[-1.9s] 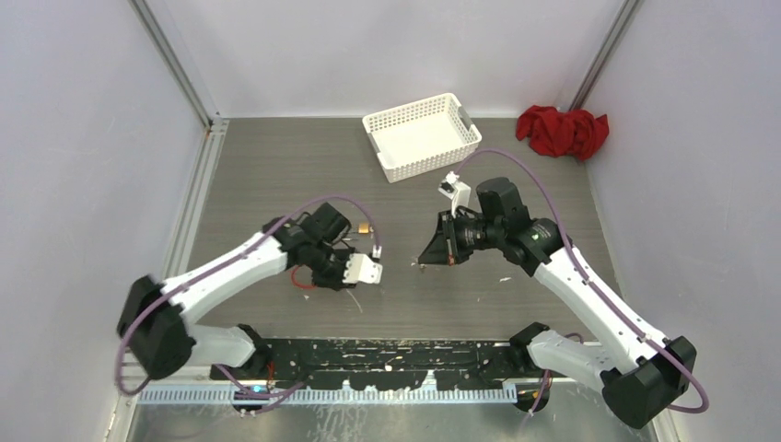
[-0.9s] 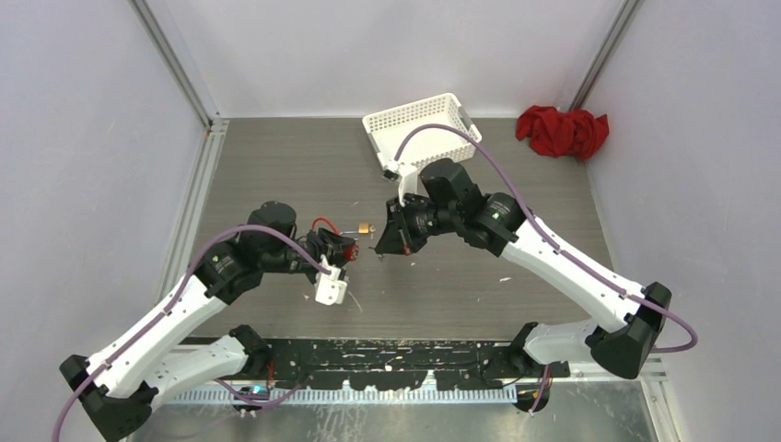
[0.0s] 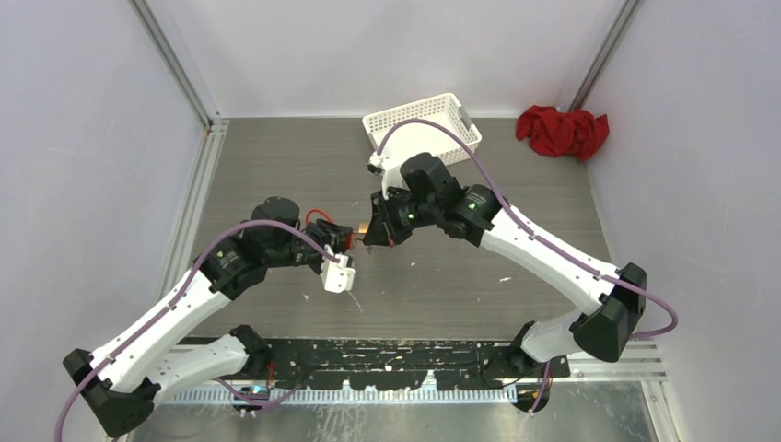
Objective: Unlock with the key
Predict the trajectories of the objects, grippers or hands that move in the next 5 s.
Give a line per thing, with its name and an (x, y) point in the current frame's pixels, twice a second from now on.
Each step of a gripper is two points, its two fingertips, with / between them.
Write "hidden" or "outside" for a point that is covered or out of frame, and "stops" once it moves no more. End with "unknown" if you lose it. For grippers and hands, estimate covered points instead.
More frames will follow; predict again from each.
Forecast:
robot's right gripper: (366, 241)/(366, 241) (362, 240)/(362, 240) (362, 240)/(362, 240) (358, 239)/(358, 239) (355, 240)/(355, 240) (355, 239)/(356, 238) (355, 238)/(356, 238) (349, 236)/(358, 232) (360, 232)/(369, 226) stops

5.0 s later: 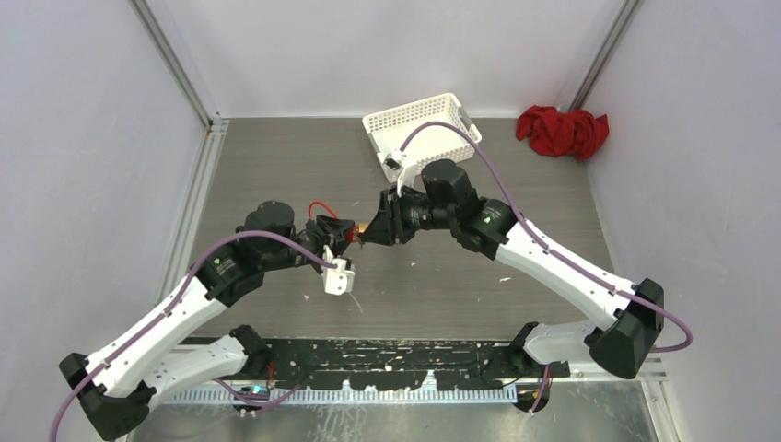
red cable padlock: (334, 222) (334, 222) (332, 223) (331, 216) (340, 208) (342, 208) (340, 209) (339, 206) (341, 204) (343, 198) (347, 184)
small silver keys: (361, 241) (361, 241) (360, 237) (357, 231) (364, 230) (368, 231) (365, 230) (365, 228) (366, 227) (366, 224) (367, 216)
robot's left gripper: (354, 225)/(352, 237) (353, 225)/(352, 237) (353, 226)/(351, 238) (351, 218)/(350, 229) (358, 214)/(357, 224) (359, 215)/(359, 225) (360, 216)/(359, 226) (359, 213)/(358, 224) (360, 213)/(359, 222) (362, 209)/(362, 217) (362, 195)/(362, 201)
robot's right gripper: (362, 237)/(367, 234) (360, 236)/(361, 236) (360, 235)/(360, 235) (358, 229)/(358, 229) (364, 226)/(374, 226) (371, 225)/(381, 222) (363, 229)/(370, 226) (364, 226)/(365, 226) (364, 226)/(364, 226) (365, 222)/(365, 222) (365, 207)/(365, 208)

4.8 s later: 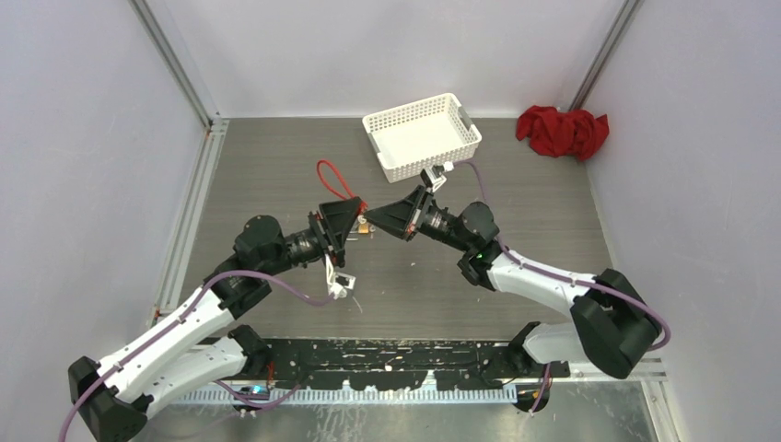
red cable padlock: (343, 188) (352, 179) (356, 173) (355, 172) (353, 170) (355, 187) (350, 215) (344, 230) (344, 229) (345, 225) (342, 216)
small silver keys: (364, 219) (371, 213) (375, 211) (375, 213) (373, 211) (383, 222) (384, 238) (379, 248) (379, 246) (381, 241) hidden
robot's left gripper: (362, 202)/(361, 209) (366, 199)/(366, 201) (365, 200)/(365, 201) (365, 201)/(366, 202) (365, 200)/(365, 201) (359, 198)/(357, 225) (361, 213)/(353, 247) (364, 224)/(358, 246) (362, 229)/(359, 239) (361, 224)/(359, 233) (358, 216)/(357, 225)
robot's right gripper: (364, 215)/(364, 215) (366, 208)/(362, 214) (384, 207)/(382, 214) (372, 193)/(374, 196) (367, 194)/(368, 196) (370, 197)/(373, 197) (372, 230)/(376, 226) (366, 246)/(370, 240) (364, 241)/(368, 235) (371, 238)/(379, 230) (364, 227)/(375, 219)

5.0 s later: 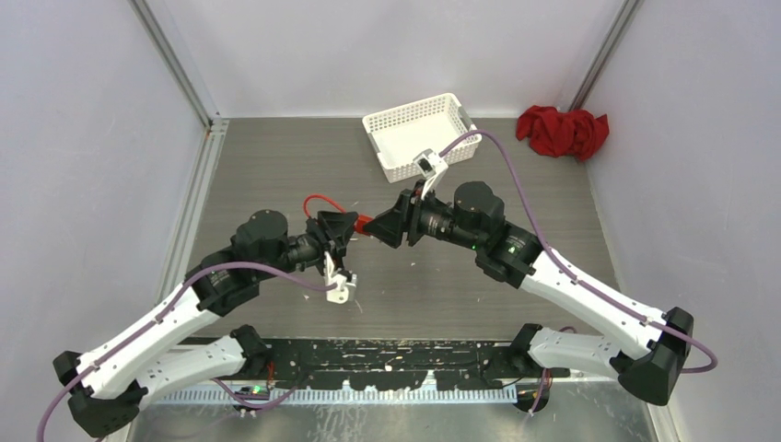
red cable padlock: (342, 216) (339, 219) (342, 219) (342, 213) (342, 211) (342, 220) (340, 228) (340, 227) (338, 228) stops
robot's left gripper: (358, 216)/(357, 225) (358, 217)/(357, 226) (360, 217)/(359, 226) (358, 214)/(358, 223) (358, 207)/(358, 216) (362, 210)/(361, 243) (364, 225)/(362, 238) (362, 223)/(361, 236) (362, 221)/(360, 240) stops
robot's right gripper: (364, 226)/(375, 218) (366, 223)/(376, 215) (366, 225)/(377, 216) (367, 224)/(372, 221) (359, 228)/(364, 225) (361, 237)/(365, 233) (361, 247)/(364, 243) (362, 237)/(365, 233) (359, 240)/(363, 235) (358, 240)/(361, 236) (368, 237)/(376, 227)

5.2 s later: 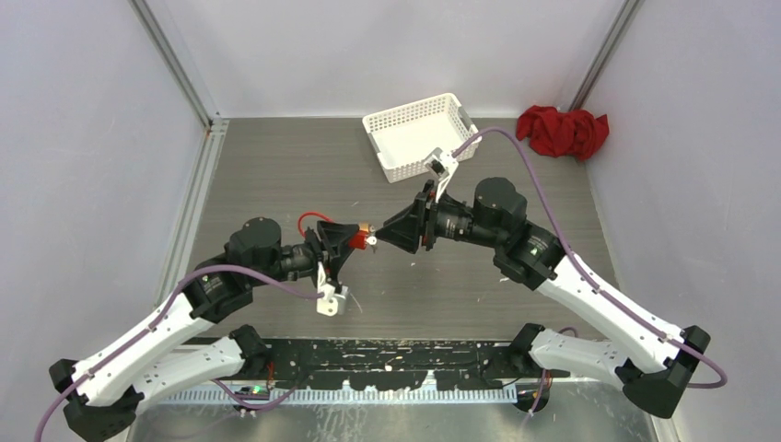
red cable padlock: (334, 234) (334, 232) (334, 233) (337, 232) (339, 228) (345, 219) (351, 214) (354, 213) (351, 209) (349, 209) (342, 234)
robot's left gripper: (359, 229)/(357, 242) (358, 228)/(357, 240) (359, 229)/(358, 241) (360, 228)/(359, 242) (364, 225)/(363, 239) (362, 222)/(361, 234) (371, 226)/(369, 233) (371, 220)/(369, 229) (372, 216)/(369, 225) (371, 215)/(369, 226) (367, 234)/(364, 246)
robot's right gripper: (376, 233)/(383, 224) (377, 242)/(384, 235) (374, 242)/(376, 240) (376, 239)/(376, 239) (378, 236)/(378, 236) (369, 239)/(370, 238) (370, 246)/(378, 237) (380, 236)/(395, 219) (364, 235)/(377, 222) (369, 226)/(373, 222) (363, 249)/(367, 242)

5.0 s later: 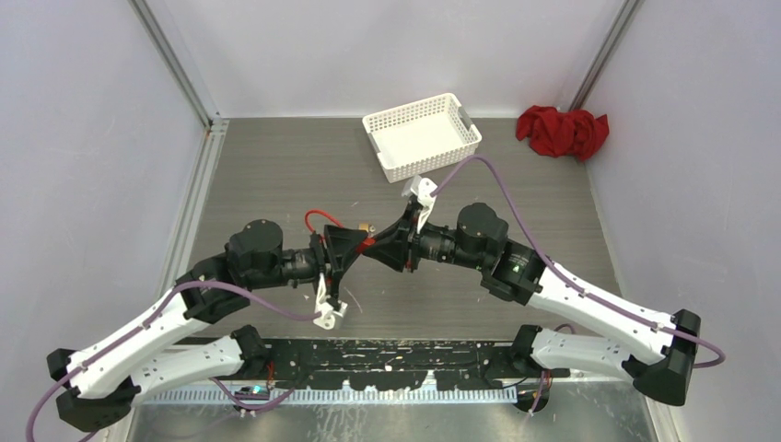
red cable padlock: (342, 234) (338, 234) (338, 231) (334, 231) (333, 232) (333, 230) (333, 226) (334, 221) stops
robot's left gripper: (367, 234)/(364, 246) (364, 235)/(361, 246) (364, 231)/(361, 241) (362, 230)/(359, 240) (361, 231)/(358, 241) (361, 231)/(358, 239) (362, 233)/(359, 239) (361, 228)/(358, 232) (364, 224)/(362, 227) (366, 229)/(364, 232) (365, 229)/(362, 234)
robot's right gripper: (363, 249)/(367, 242) (375, 242)/(387, 223) (379, 245)/(387, 231) (374, 245)/(377, 238) (373, 245)/(375, 241) (369, 249)/(370, 248) (367, 252)/(367, 252) (366, 246)/(366, 246) (369, 241)/(368, 242) (378, 239)/(371, 243) (385, 238)/(392, 230)

